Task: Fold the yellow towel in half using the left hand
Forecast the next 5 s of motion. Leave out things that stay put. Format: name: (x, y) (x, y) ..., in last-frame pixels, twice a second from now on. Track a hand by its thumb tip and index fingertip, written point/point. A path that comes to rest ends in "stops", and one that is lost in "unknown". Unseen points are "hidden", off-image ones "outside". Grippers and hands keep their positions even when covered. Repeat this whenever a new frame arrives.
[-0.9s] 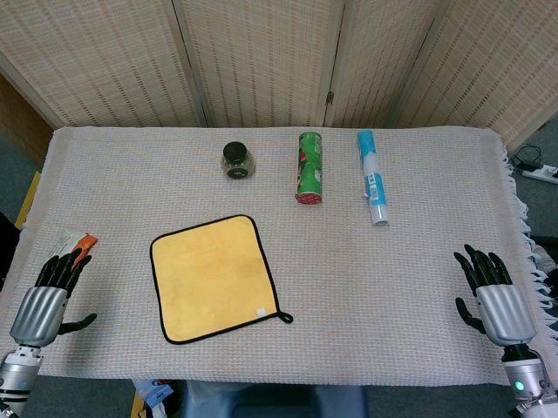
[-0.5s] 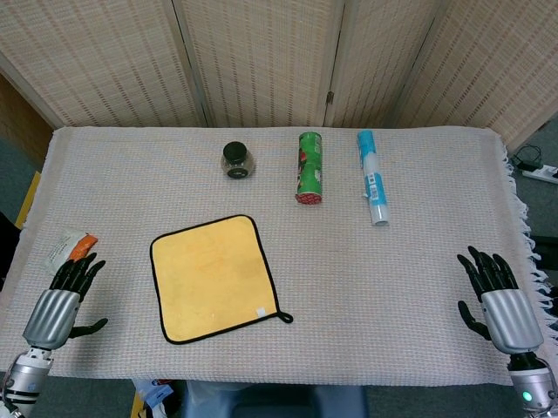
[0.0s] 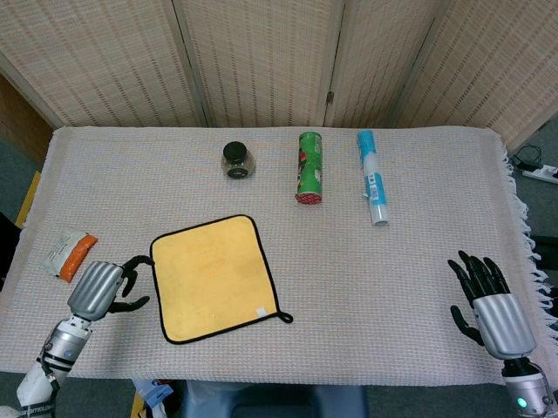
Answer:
yellow towel with dark backing: (214, 280) (214, 280) (214, 280) (214, 280) (214, 280) (214, 280) (214, 280) (215, 280) (216, 282) (216, 293) (215, 299)
left robot hand: (148, 298)/(153, 263) (171, 258)/(175, 240) (185, 243)/(189, 226) (189, 227)/(193, 213) (192, 230)/(196, 219) (192, 233)/(195, 222) (191, 234)/(193, 225) (194, 235)/(194, 229) (199, 248)/(199, 242) (195, 287)/(197, 280) (202, 311)/(204, 304)
right robot hand: (453, 307)/(449, 260) (457, 301)/(454, 255) (467, 295)/(468, 250) (472, 291)/(474, 246) (471, 290)/(473, 245) (470, 293)/(472, 247) (470, 292)/(472, 247) (468, 292)/(470, 247) (464, 296)/(465, 251) (459, 302)/(459, 256) (454, 306)/(452, 260)

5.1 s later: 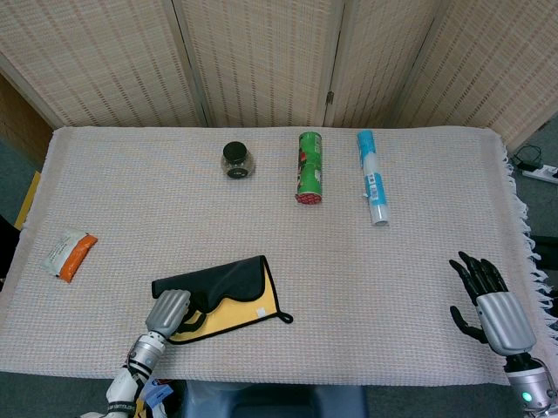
left robot hand: (204, 315)/(206, 308) (211, 324)/(213, 317) (213, 333)/(214, 326) (207, 334)/(211, 316) (190, 339)/(199, 310) (205, 344)/(216, 311) (230, 334)/(244, 304) (236, 327)/(253, 306) (239, 330)/(257, 309) (244, 335)/(262, 316) (242, 334)/(260, 313)
right robot hand: (452, 307)/(451, 260) (451, 311)/(449, 265) (450, 315)/(447, 269) (449, 318)/(445, 271) (446, 319)/(442, 273) (446, 320)/(441, 274) (452, 320)/(449, 273) (459, 318)/(457, 271) stops

